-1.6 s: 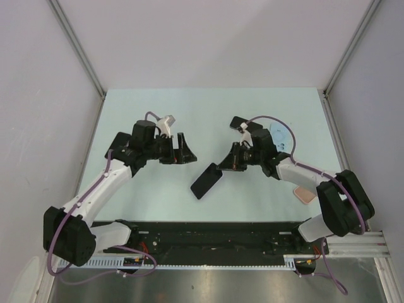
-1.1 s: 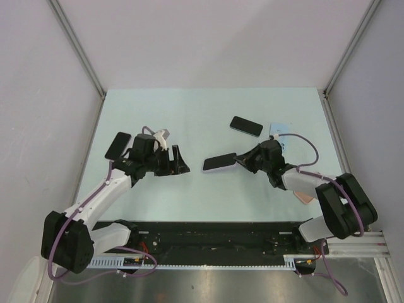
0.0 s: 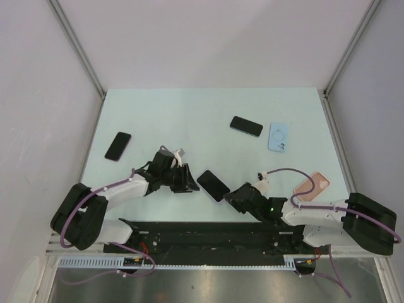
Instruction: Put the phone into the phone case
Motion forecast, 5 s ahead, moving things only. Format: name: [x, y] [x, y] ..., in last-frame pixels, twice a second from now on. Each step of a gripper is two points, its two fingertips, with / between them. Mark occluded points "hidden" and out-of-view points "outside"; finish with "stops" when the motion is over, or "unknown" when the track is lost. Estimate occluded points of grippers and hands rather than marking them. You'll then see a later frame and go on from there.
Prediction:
phone in lilac case: [213, 186] [213, 188] [220, 177] [223, 174] stops
black phone with teal edge: [246, 126] [246, 126] [246, 126] [246, 126] [246, 126] [246, 126] [246, 126] [246, 127] [245, 130] [237, 135] [226, 142]
robot's left gripper: [193, 190]/[199, 188] [195, 186]/[197, 186] [207, 171]/[208, 171] [212, 160]/[217, 159] [180, 147]/[199, 144] [166, 161]/[185, 158] [164, 161]/[183, 159] [164, 161]/[183, 159] [167, 162]/[185, 160] [185, 152]/[198, 146] [203, 137]/[213, 129]
robot's right gripper: [225, 196]/[226, 197] [223, 202]/[224, 203] [227, 189]/[229, 191] [221, 186]/[227, 191] [244, 141]/[261, 146] [240, 131]/[256, 124] [241, 129]/[253, 119] [243, 133]/[252, 122] [241, 133]/[251, 125] [233, 138]/[243, 135] [222, 143]/[232, 143]

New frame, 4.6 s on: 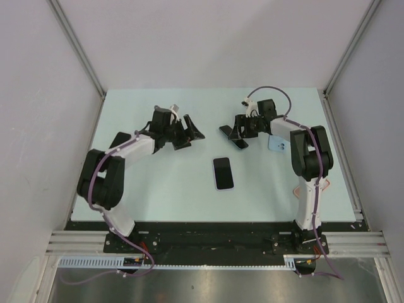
black phone with teal edge: [234, 137] [224, 144] [220, 146] [216, 142] [208, 147] [200, 160] [194, 169] [193, 172] [193, 173] [185, 169] [173, 174]
light blue phone case: [278, 137] [278, 137] [278, 137] [278, 137] [278, 137] [278, 137] [277, 137] [261, 127] [252, 141] [214, 154] [197, 174]
robot's left gripper: [191, 144]/[204, 137] [206, 139]/[215, 131] [212, 138]/[212, 138] [211, 134]/[211, 134] [197, 137]/[197, 137] [192, 155]/[192, 155] [189, 157]/[189, 157] [188, 161]/[188, 161] [189, 160]/[189, 160] [180, 157]/[180, 157] [165, 162]/[165, 162]
robot's right gripper: [230, 139]/[240, 138] [219, 145]/[228, 144] [217, 147]/[226, 147] [238, 131]/[255, 132] [270, 121]/[289, 124] [273, 125]/[291, 127] [268, 126]/[285, 128] [259, 112]/[273, 113] [249, 120]/[263, 123] [207, 135]/[212, 138] [187, 151]/[188, 163]

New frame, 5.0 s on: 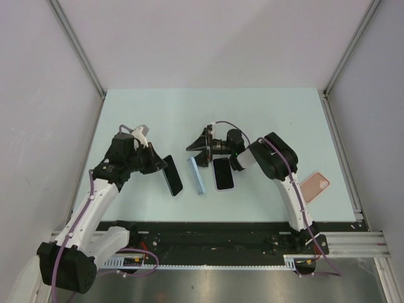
black phone with teal edge: [172, 175] [180, 177] [175, 180] [172, 181] [170, 179] [166, 176] [164, 167] [163, 160] [167, 162] [172, 160] [176, 162]
light blue phone case: [196, 175] [205, 178] [206, 179] [203, 176] [197, 168] [193, 160] [187, 160] [181, 161] stops
robot's left gripper: [166, 164]/[166, 164] [174, 165]/[174, 165] [167, 166]/[167, 166] [166, 174]/[166, 174] [166, 174]/[166, 174] [157, 165]/[157, 165] [156, 154]/[156, 154] [152, 152]/[152, 152] [156, 154]/[156, 154] [161, 153]/[161, 153] [167, 155]/[167, 155]
robot's right gripper: [187, 149]/[189, 161] [197, 138]/[203, 146] [196, 156]/[200, 151] [203, 170]/[205, 161] [201, 164]/[201, 163] [206, 146]/[206, 146] [207, 164]/[207, 164] [185, 170]/[193, 173] [190, 154]/[201, 155] [184, 154]/[195, 153] [184, 159]/[194, 158]

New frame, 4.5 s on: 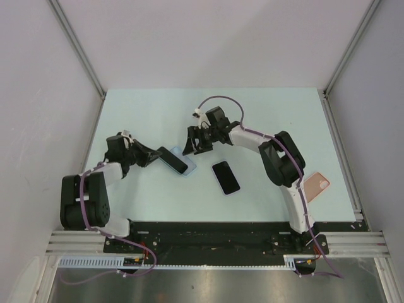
black phone with teal edge: [172, 160] [177, 162] [179, 165] [178, 171] [173, 175] [171, 177] [172, 178] [176, 182] [178, 183] [179, 184] [182, 185]
light blue phone case: [181, 162] [180, 163] [179, 166] [179, 172] [174, 176] [172, 177] [173, 179] [176, 182] [178, 184] [180, 185] [183, 185]
robot's left gripper: [161, 153]/[161, 153] [167, 155]/[167, 155] [168, 159]/[170, 157] [166, 164]/[168, 161] [158, 172]/[168, 163] [150, 173]/[164, 164] [158, 179]/[160, 177] [165, 178]/[166, 177] [165, 176]/[166, 175] [167, 184]/[167, 184] [173, 193]/[174, 193]
robot's right gripper: [184, 154]/[195, 153] [184, 159]/[194, 158] [182, 163]/[191, 164] [181, 168]/[189, 168] [180, 172]/[189, 172] [180, 173]/[188, 174] [180, 175]/[188, 175] [178, 193]/[185, 192] [181, 194]/[189, 193] [182, 189]/[190, 189] [184, 184]/[192, 185]

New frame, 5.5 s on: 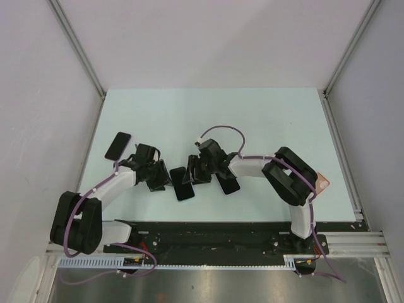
black phone with teal edge: [182, 184] [182, 184] [185, 183] [186, 182] [188, 170] [189, 156] [188, 161] [189, 158] [191, 148] [191, 148] [191, 153]
light blue phone case: [182, 184] [183, 184] [185, 183] [187, 183] [188, 171] [190, 157] [188, 161] [189, 159] [191, 149] [191, 149] [191, 153]
robot's left gripper: [165, 188]/[173, 184] [173, 183]/[175, 182] [177, 182]/[178, 182] [179, 182]/[180, 182] [171, 166]/[178, 160] [176, 153]/[179, 150] [179, 152]/[179, 152] [178, 160]/[180, 156] [183, 166]/[185, 162] [184, 166]/[186, 162] [186, 167]/[187, 165]
robot's right gripper: [184, 182]/[193, 183] [183, 181]/[192, 182] [183, 178]/[191, 181] [185, 180]/[188, 181] [188, 164]/[189, 164] [189, 152]/[189, 153] [187, 156]/[187, 158] [189, 154]/[189, 154] [191, 145]/[191, 146] stops

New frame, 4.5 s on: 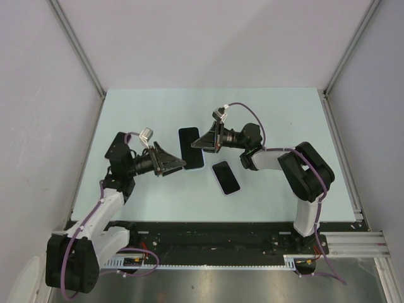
black phone with teal edge: [191, 148] [191, 153] [190, 157] [189, 161] [190, 160] [190, 160] [191, 164] [192, 171] [193, 172] [195, 178] [201, 184]
light blue phone case: [191, 149] [191, 153] [190, 158] [189, 162] [190, 160] [190, 160] [191, 164] [192, 172] [193, 173] [195, 178] [201, 184]
robot's left gripper: [184, 166]/[186, 162] [186, 167]/[187, 165] [185, 170]/[185, 170] [184, 166]/[187, 163] [187, 162]/[187, 162] [186, 162]/[186, 162] [187, 165]/[187, 165] [188, 173]/[188, 173] [189, 175]/[189, 175] [188, 180]/[190, 179] [181, 184]/[190, 179]
robot's right gripper: [191, 145]/[191, 145] [191, 147]/[191, 148] [191, 151]/[191, 151] [189, 159]/[189, 159] [192, 165]/[192, 167] [196, 173]/[196, 174] [199, 169]/[201, 172] [196, 153]/[198, 155] [197, 156]/[197, 156] [200, 161]/[200, 161] [205, 169]/[205, 169]

